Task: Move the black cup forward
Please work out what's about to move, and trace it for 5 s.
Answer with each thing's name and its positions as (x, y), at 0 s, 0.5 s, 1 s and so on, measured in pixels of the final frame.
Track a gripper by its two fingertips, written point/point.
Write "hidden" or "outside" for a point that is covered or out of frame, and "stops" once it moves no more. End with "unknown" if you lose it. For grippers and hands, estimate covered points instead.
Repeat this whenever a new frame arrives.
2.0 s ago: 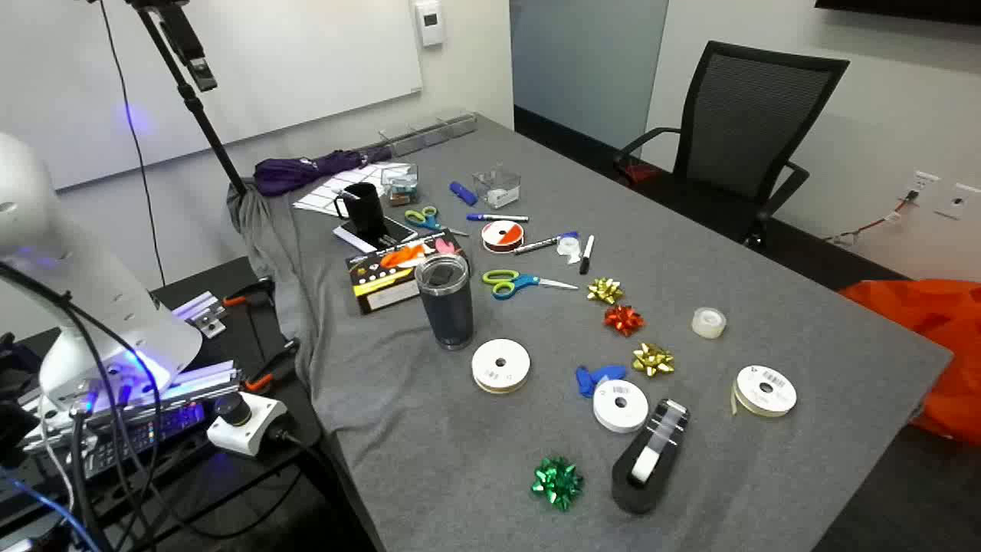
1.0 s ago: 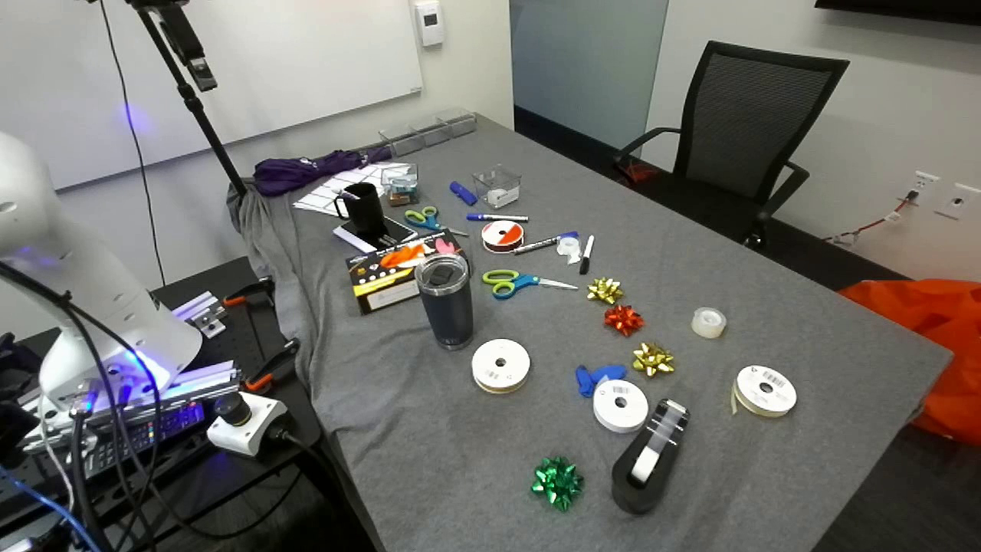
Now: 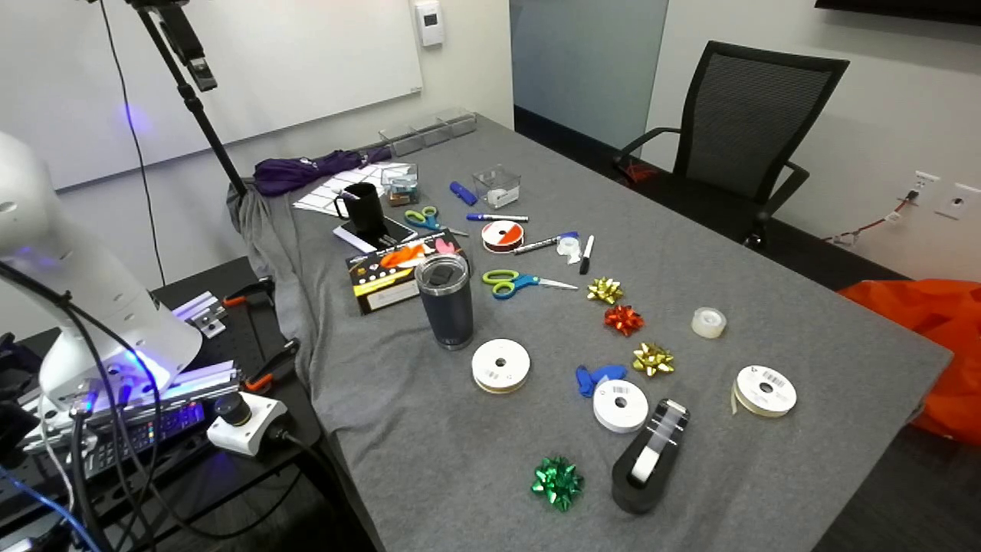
gripper: (213, 84)/(208, 87) (213, 84)/(208, 87) (213, 84)/(208, 87) (213, 84)/(208, 87) (213, 84)/(208, 87) (213, 84)/(208, 87) (211, 91)/(218, 86) (242, 111)/(253, 96) (274, 145)/(283, 127) (287, 166)/(294, 147) (292, 166)/(298, 147)

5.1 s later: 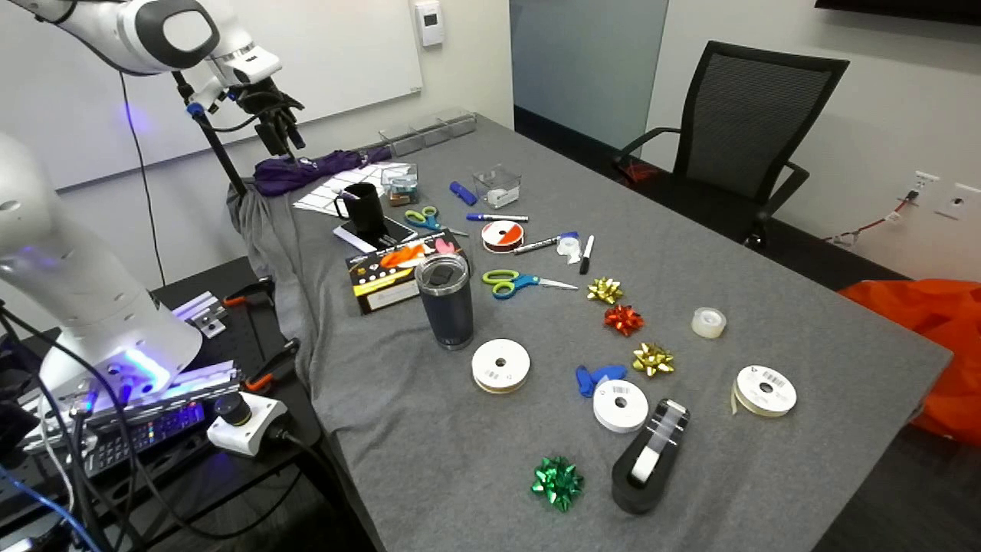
black mug with marker inside: (363, 210) (363, 210) (363, 210) (363, 210) (363, 210) (363, 209) (363, 209) (359, 198) (353, 173) (361, 141) (382, 122)
gripper: (297, 165)/(301, 146) (308, 182)/(313, 164) (319, 191)/(324, 172) (326, 210)/(334, 193) (336, 220)/(346, 204) (342, 220)/(348, 211) (344, 217)/(347, 214) (342, 210)/(345, 207) (335, 184)/(338, 180) (342, 144)/(345, 140) (371, 126)/(375, 122)

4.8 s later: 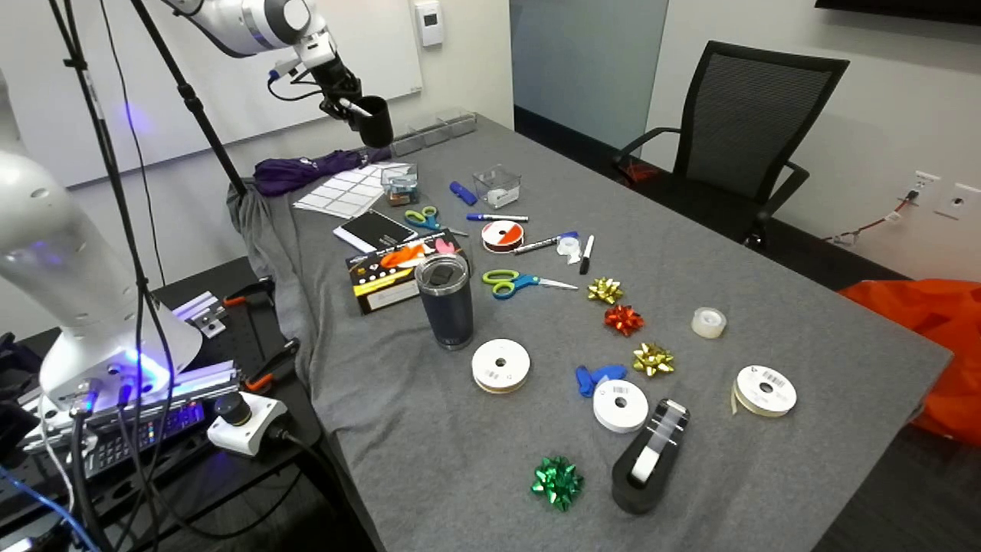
black mug with marker inside: (371, 121) (398, 123) (417, 127) (432, 143) (437, 157) (439, 153) (446, 152) (449, 150) (451, 149) (454, 152) (458, 158)
gripper: (357, 128)/(361, 124) (388, 126)/(392, 123) (408, 130)/(413, 127) (425, 145)/(430, 142) (425, 163)/(429, 161) (425, 161)/(428, 158) (431, 166)/(433, 164) (436, 164)/(436, 163) (439, 165)/(437, 164) (444, 157)/(440, 156) (447, 150)/(439, 148)

